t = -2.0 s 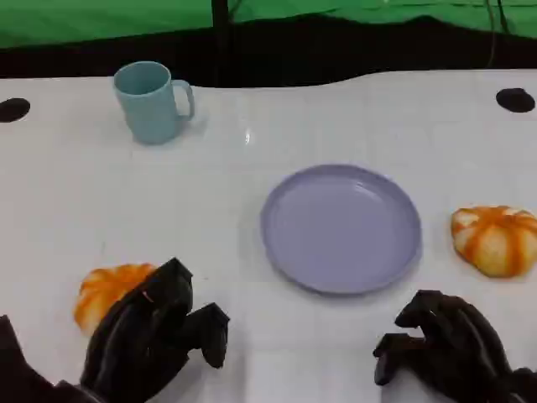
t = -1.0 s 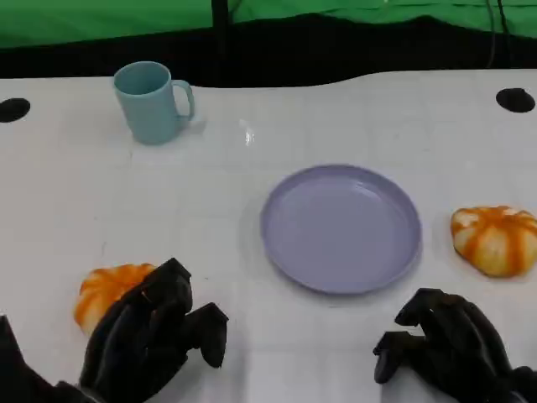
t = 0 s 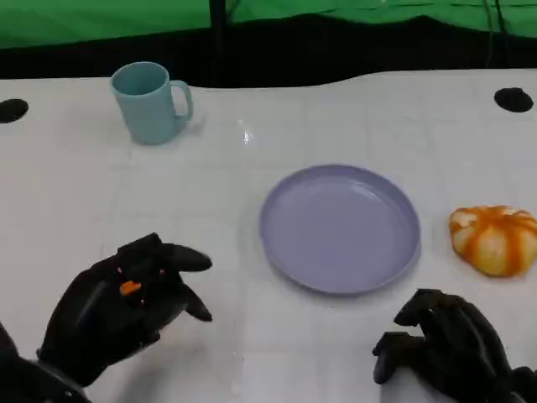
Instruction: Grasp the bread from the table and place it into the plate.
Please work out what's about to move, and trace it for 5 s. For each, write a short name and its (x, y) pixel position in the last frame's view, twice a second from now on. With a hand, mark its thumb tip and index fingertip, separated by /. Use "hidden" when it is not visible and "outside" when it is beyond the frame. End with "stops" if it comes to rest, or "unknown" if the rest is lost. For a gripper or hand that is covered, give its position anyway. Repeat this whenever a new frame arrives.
orange-striped bread roll: (125, 301) (125, 301) (125, 301) (125, 301) (125, 301) (128, 293) (129, 287) (138, 273) (152, 258) (199, 219) (257, 200)
left black robot hand: (209, 319)/(209, 264) (182, 320)/(206, 244) (150, 344)/(174, 238) (133, 348)/(160, 242) (132, 347)/(159, 271) (136, 334)/(159, 266) (143, 321)/(157, 260) (157, 306)/(166, 249) (172, 292)/(180, 234) (218, 253)/(225, 192) (268, 236)/(280, 173)

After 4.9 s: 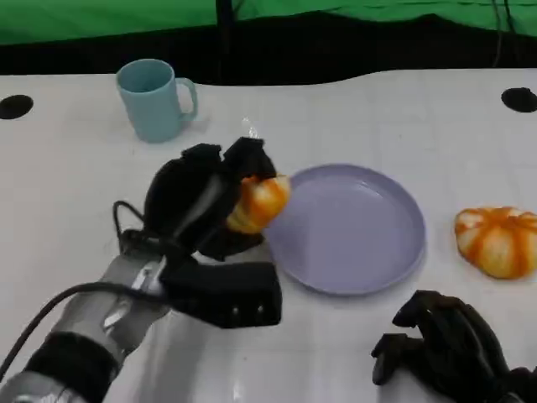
orange-striped bread roll: (248, 202) (293, 192) (320, 201) (324, 208) (331, 228) (338, 247) stops
left black robot hand: (261, 238)/(271, 175) (299, 227)/(316, 168) (322, 240)/(346, 185) (323, 243)/(351, 186) (321, 247)/(351, 181) (319, 251)/(351, 176) (309, 256)/(345, 176) (294, 271)/(325, 198) (264, 295)/(274, 253) (249, 325)/(244, 278) (233, 355)/(214, 302)
right black robot hand: (378, 382)/(395, 322) (378, 384)/(396, 323) (376, 385)/(393, 325) (370, 388)/(386, 328) (371, 393)/(387, 333) (372, 398)/(388, 338) (372, 397)/(388, 336) (371, 396)/(387, 336) (373, 395)/(390, 335) stops

